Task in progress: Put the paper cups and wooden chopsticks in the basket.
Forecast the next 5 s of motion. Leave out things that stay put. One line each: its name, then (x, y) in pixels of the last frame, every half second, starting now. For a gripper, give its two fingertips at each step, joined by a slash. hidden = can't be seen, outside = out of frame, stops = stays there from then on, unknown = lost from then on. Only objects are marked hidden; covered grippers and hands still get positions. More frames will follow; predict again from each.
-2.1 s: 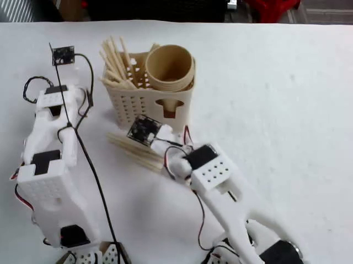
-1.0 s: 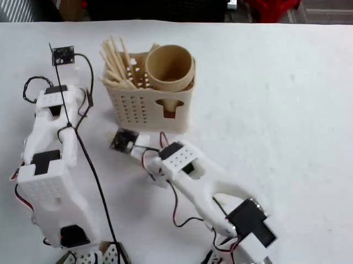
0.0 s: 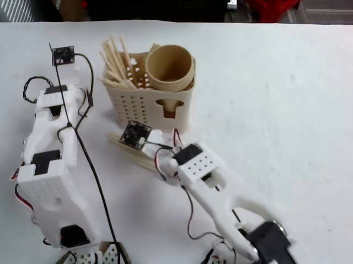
wooden chopstick: (151, 153) (155, 154) (161, 155) (169, 159) (166, 158) (164, 157) (166, 156) (157, 131) (130, 72) (122, 65) (126, 77)
wooden chopstick: (152, 157) (156, 158) (162, 160) (171, 164) (169, 163) stops
right gripper: (153, 159)/(160, 148) (156, 158)/(162, 149) (161, 159)/(166, 151) (169, 162)/(174, 156) (161, 160)/(167, 151) (154, 153)/(161, 145) (157, 152)/(160, 148) (156, 133)/(160, 129) (123, 68)/(128, 64) (95, 28)/(104, 21) (116, 72)/(128, 62)

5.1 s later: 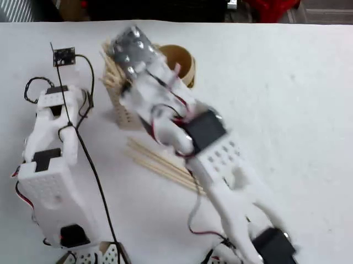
wooden chopstick: (168, 162) (168, 162) (169, 162) (169, 152) (147, 99) (126, 47) (119, 40) (114, 69) (116, 78) (121, 81) (123, 83)
left gripper: (68, 100)/(76, 100) (68, 100)/(76, 100) (68, 100)/(76, 100) (68, 100)/(76, 100) (68, 100)/(76, 100) (68, 100)/(76, 100) (68, 100)/(76, 100) (68, 100)/(76, 100) (61, 89)/(69, 89) (51, 75)/(60, 75) (52, 82)/(60, 81)
right gripper: (122, 82)/(134, 73) (147, 157)/(155, 147) (157, 159)/(162, 152) (160, 148)/(164, 143) (144, 102)/(149, 98) (110, 30)/(116, 26) (98, 15)/(105, 9) (107, 43)/(118, 36) (141, 96)/(151, 88) (180, 154)/(189, 145) (180, 160)/(188, 151)

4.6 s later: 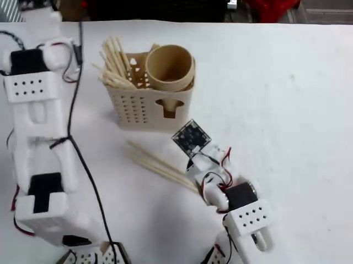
wooden chopstick: (168, 166) (168, 166) (168, 166) (168, 166) (168, 165) (168, 164) (168, 162) (169, 140) (126, 50) (119, 44) (114, 43)
left gripper: (50, 73)/(58, 72) (53, 84)/(61, 83) (56, 95)/(64, 94) (58, 102)/(65, 100) stops
right gripper: (188, 165)/(196, 157) (178, 159)/(186, 150) (168, 152)/(176, 143) (159, 152)/(167, 143) (154, 159)/(160, 150) (154, 159)/(160, 151) (157, 157)/(161, 153) (158, 133)/(162, 129) (116, 43)/(122, 38) (102, 29)/(107, 24) (94, 28)/(100, 24)

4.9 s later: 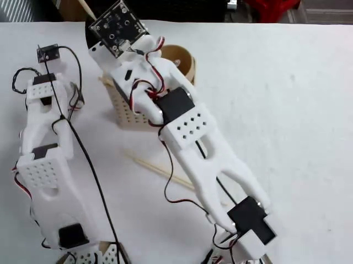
wooden chopstick: (113, 40) (118, 55) (122, 70) (125, 79) (125, 79) (125, 79) hidden hidden hidden (125, 79) (125, 79)
wooden chopstick: (167, 173) (167, 173) (167, 173) (166, 168) (166, 156) (165, 144) (125, 77) (95, 35) (110, 42) (124, 75) (123, 79)
right gripper: (90, 17)/(96, 13) (112, 74)/(118, 69) (134, 131)/(140, 124) (149, 161)/(154, 154) (151, 149)/(156, 143) (153, 137)/(157, 133) (109, 68)/(113, 63) (76, 23)/(81, 19) (98, 29)/(104, 25) (111, 41)/(125, 31) (138, 122)/(148, 112)

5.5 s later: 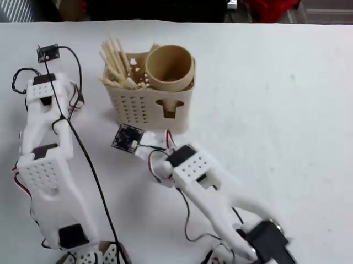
wooden chopstick: (182, 178) (183, 176) (162, 117) (140, 57) (133, 53) (129, 63) (126, 73) (126, 77) stops
left gripper: (58, 100)/(66, 99) (58, 100)/(66, 99) (58, 100)/(66, 99) (58, 100)/(66, 99) (58, 100)/(66, 99) (58, 100)/(66, 99) (58, 100)/(66, 99) (55, 100)/(63, 99) (50, 101)/(58, 100) (54, 111)/(62, 109) (61, 137)/(69, 136)
right gripper: (149, 162)/(157, 152) (158, 162)/(163, 157) (143, 103)/(148, 98) (128, 43)/(134, 39) (121, 31)/(129, 26) (116, 32)/(127, 25) (111, 32)/(124, 24) (191, 87)/(203, 82) (220, 148)/(229, 142) (216, 180)/(223, 174) (213, 193)/(218, 189)

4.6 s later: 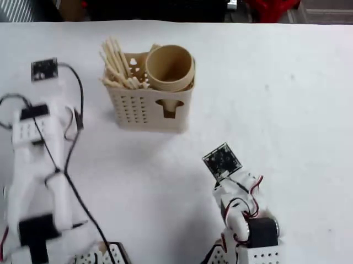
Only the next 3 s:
left gripper: (55, 113)/(63, 112) (63, 143)/(71, 142) (66, 149)/(74, 148) (69, 156)/(77, 155) (71, 158)/(78, 157) stops
right gripper: (216, 185)/(222, 179) (213, 195)/(217, 191) stops

